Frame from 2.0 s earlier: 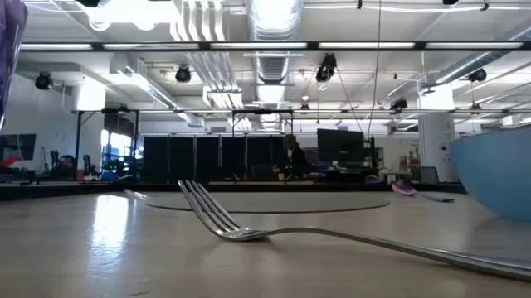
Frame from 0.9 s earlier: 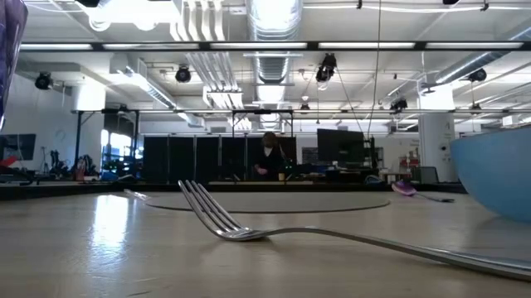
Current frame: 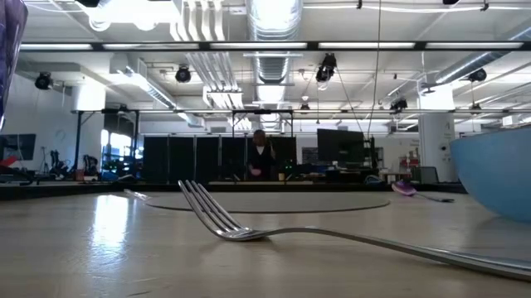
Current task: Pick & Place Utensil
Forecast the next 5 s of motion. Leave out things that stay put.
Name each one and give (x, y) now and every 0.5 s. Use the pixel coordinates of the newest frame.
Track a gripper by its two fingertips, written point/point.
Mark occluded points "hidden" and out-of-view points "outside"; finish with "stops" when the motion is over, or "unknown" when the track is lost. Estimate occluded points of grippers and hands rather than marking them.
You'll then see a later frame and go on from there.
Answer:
robot's right gripper: outside outside outside outside outside outside outside (443, 6)/(424, 27) (472, 52)/(444, 72) (475, 102)/(444, 113) (487, 146)/(453, 152)

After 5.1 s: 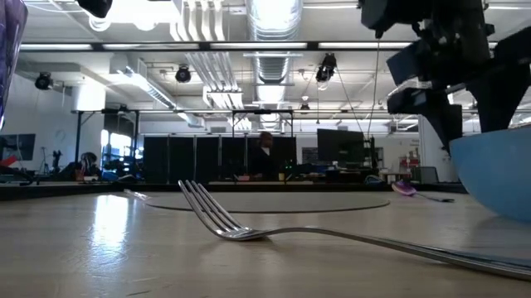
light blue bowl: (508, 174) (508, 174) (504, 159) (449, 104) (336, 35) (283, 60) (286, 106) (282, 116) (270, 127) (276, 153) (278, 174)
robot's left gripper: outside outside outside outside outside outside (140, 4)/(140, 4) (140, 6)/(140, 6) (137, 13)/(137, 13) stops
robot's right gripper: (492, 156)/(458, 161) (492, 165)/(466, 168) (481, 167)/(480, 168) (431, 115)/(431, 115) (333, 59)/(333, 59) (311, 80)/(311, 80) (322, 129)/(322, 130) (299, 106)/(300, 106) (298, 132)/(298, 132) (303, 148)/(303, 148) (304, 163)/(305, 163)

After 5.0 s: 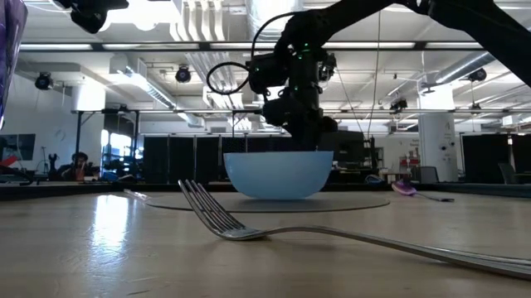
robot's left gripper: (136, 17)/(136, 17) (135, 18)/(135, 18) (134, 19)/(134, 19) (134, 20)/(134, 20) (139, 28)/(139, 28) (161, 29)/(161, 21) outside outside outside outside outside
robot's right gripper: (304, 163)/(305, 163) (303, 167)/(303, 167) (300, 166)/(302, 166) (293, 155)/(299, 157) (299, 107)/(304, 112) (326, 34)/(326, 43) (364, 22)/(361, 32) (374, 28)/(370, 39) (372, 29)/(369, 38) (370, 27)/(366, 37) (367, 25)/(364, 34)

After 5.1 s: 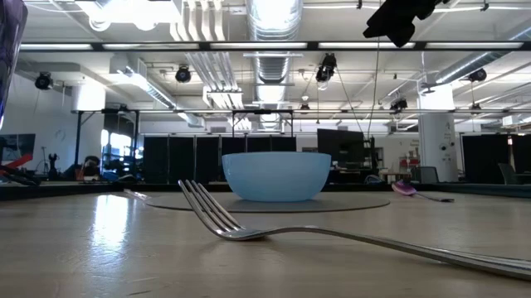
purple plastic cup: (7, 66) (7, 66) (7, 66) (7, 66) (6, 64) (3, 60) (59, 66) (138, 62) (198, 71) (208, 94) (204, 118)
robot's left gripper: outside outside outside outside outside outside (49, 15)/(49, 15) (159, 8)/(159, 7) (182, 44)/(182, 44) (188, 73)/(188, 73) (194, 94)/(194, 94)
robot's right gripper: (368, 26)/(364, 34) (368, 25)/(364, 35) (367, 26)/(365, 34) (368, 28)/(365, 37) (363, 24)/(361, 31) (363, 24)/(361, 31) (363, 25)/(361, 31) (363, 26)/(362, 31) (365, 33)/(363, 38) (366, 37)/(365, 42) (371, 54)/(370, 59)

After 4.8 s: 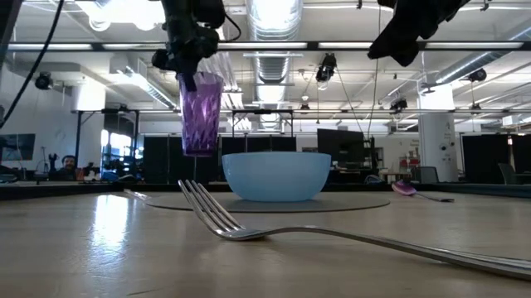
purple plastic cup: (201, 114) (212, 124) (208, 147) (209, 149) (208, 153) stops
robot's left gripper: (190, 90)/(190, 90) (200, 102)/(200, 102) (198, 121)/(198, 121) (199, 123)/(200, 123) (198, 128)/(198, 128) (197, 127)/(198, 127) (196, 127)/(199, 126) (196, 121)/(202, 118) (190, 93)/(196, 89) (193, 49)/(197, 42) (207, 25)/(208, 12)
robot's right gripper: (370, 51)/(369, 56) (371, 54)/(370, 59) (371, 54)/(369, 59) (371, 54)/(370, 59) (371, 54)/(370, 59) (371, 54)/(370, 59) (371, 54)/(369, 59) (371, 54)/(370, 59) (372, 51)/(371, 56) (375, 40)/(374, 46) (371, 51)/(372, 55)

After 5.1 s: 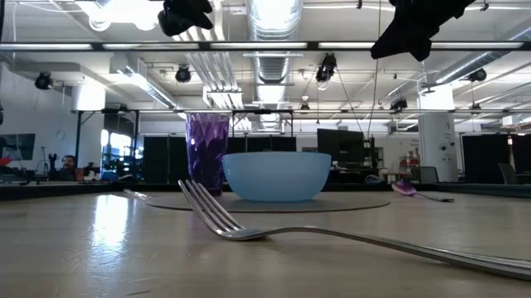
robot's left gripper: (208, 27)/(208, 14) (206, 32)/(203, 14) (211, 54)/(205, 38) (210, 59)/(203, 44) stops
robot's right gripper: (371, 53)/(372, 57) (382, 82)/(385, 83) (388, 107)/(394, 110) (384, 138)/(392, 141) (387, 144)/(395, 146) (404, 162)/(413, 164) (397, 172)/(407, 174) (398, 179)/(408, 181) (397, 179)/(407, 181) stops

